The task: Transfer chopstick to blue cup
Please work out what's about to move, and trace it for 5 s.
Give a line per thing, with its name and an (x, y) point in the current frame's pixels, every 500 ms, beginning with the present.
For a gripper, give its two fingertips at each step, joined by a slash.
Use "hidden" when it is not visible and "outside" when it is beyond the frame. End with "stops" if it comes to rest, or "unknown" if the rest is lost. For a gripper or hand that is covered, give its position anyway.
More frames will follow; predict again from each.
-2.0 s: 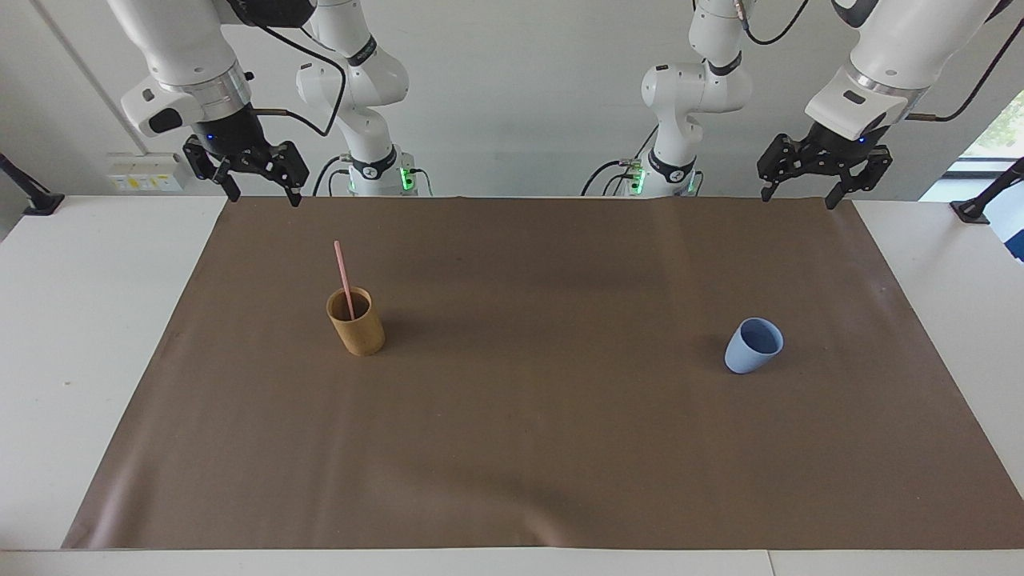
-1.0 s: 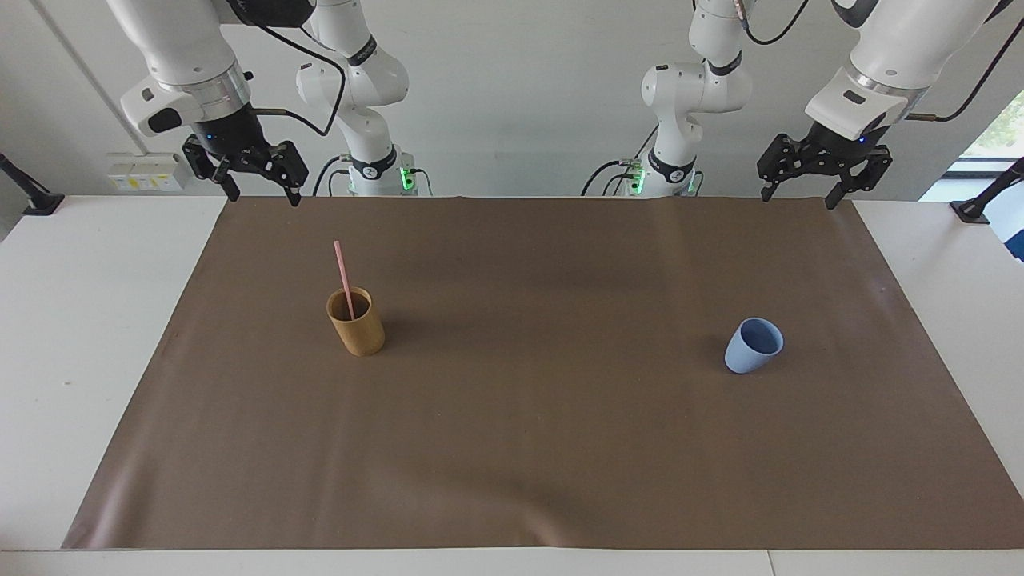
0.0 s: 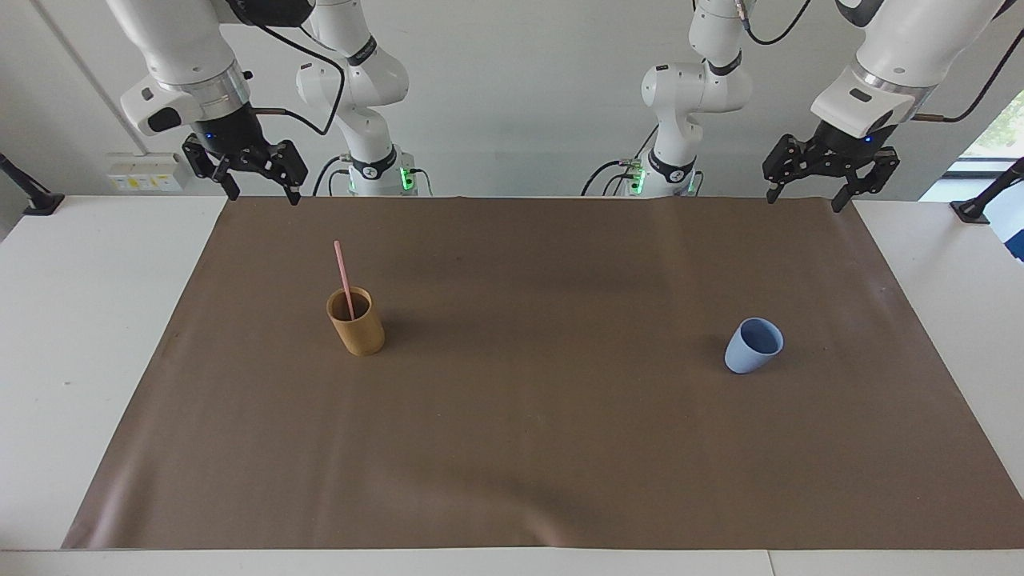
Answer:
blue cup: (754, 346) (754, 346) (754, 346) (754, 346) (754, 346) (754, 346) (754, 346) (751, 342) (663, 301) (615, 290) (545, 282)
robot's left gripper: (785, 202)/(847, 209) (805, 226)/(866, 234) (813, 270)/(871, 277) (797, 309)/(851, 316) (781, 329)/(831, 336) (766, 339)/(812, 346) (773, 344)/(787, 346) (773, 326)/(775, 326) (682, 299)/(684, 299) (580, 280)/(583, 280) (538, 277)/(541, 277)
robot's right gripper: (237, 195)/(294, 200) (238, 195)/(294, 200) (238, 195)/(294, 200) (238, 199)/(294, 203) (239, 199)/(295, 204) (239, 199)/(295, 204) (239, 199)/(295, 204) (239, 199)/(295, 204) (238, 199)/(294, 203) (243, 215)/(298, 218) (277, 256)/(328, 257)

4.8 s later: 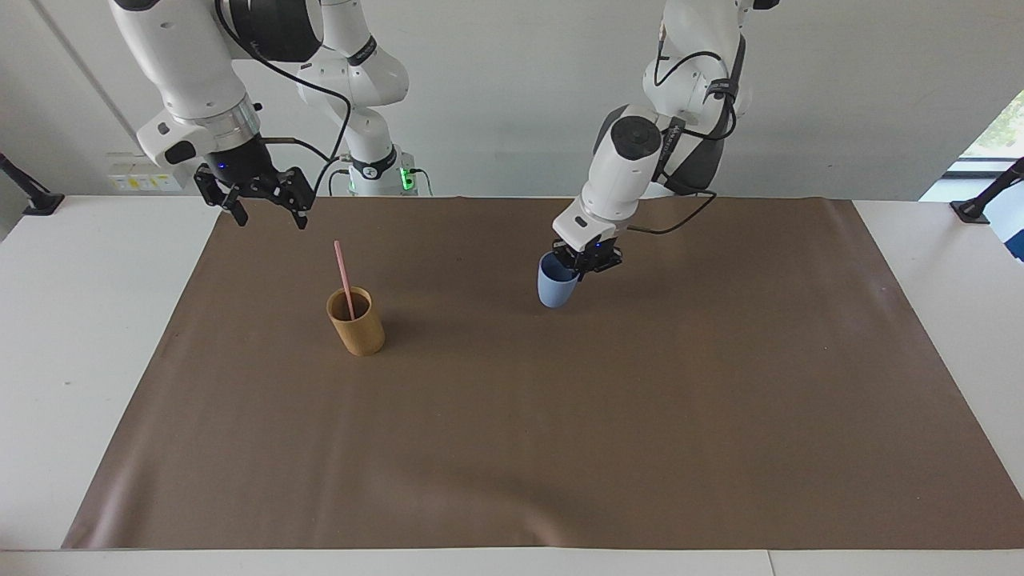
blue cup: (557, 280) (523, 285) stops
pink chopstick: (346, 290) (346, 290) (346, 290) (346, 291) (345, 290) (339, 276) (400, 255) (502, 241) (526, 244) (526, 257) (528, 264)
robot's left gripper: (543, 272)/(545, 273) (536, 283)/(548, 284) (539, 272)/(582, 276) (632, 260)/(680, 266) (732, 245)/(787, 254) (781, 203)/(842, 210) stops
robot's right gripper: (266, 246)/(319, 248) (300, 265)/(350, 262) (312, 264)/(358, 260) (330, 264)/(346, 263) (336, 260)/(341, 259) (323, 222)/(328, 222) (396, 192)/(401, 193) (504, 191)/(508, 192) (529, 199)/(532, 201) (526, 215)/(529, 217) (523, 215)/(539, 230)

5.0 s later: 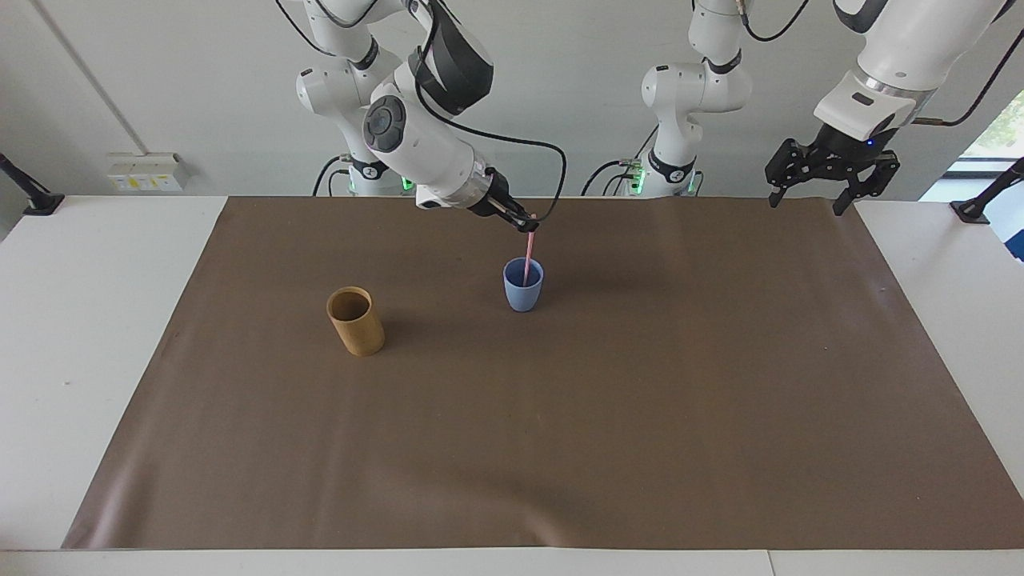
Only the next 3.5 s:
robot's right gripper: (522, 214)/(540, 230) (492, 198)/(528, 216) (404, 210)/(451, 218) (307, 221)/(359, 226) (252, 200)/(308, 207) (242, 197)/(298, 204) (229, 196)/(284, 203) (230, 182)/(285, 190)

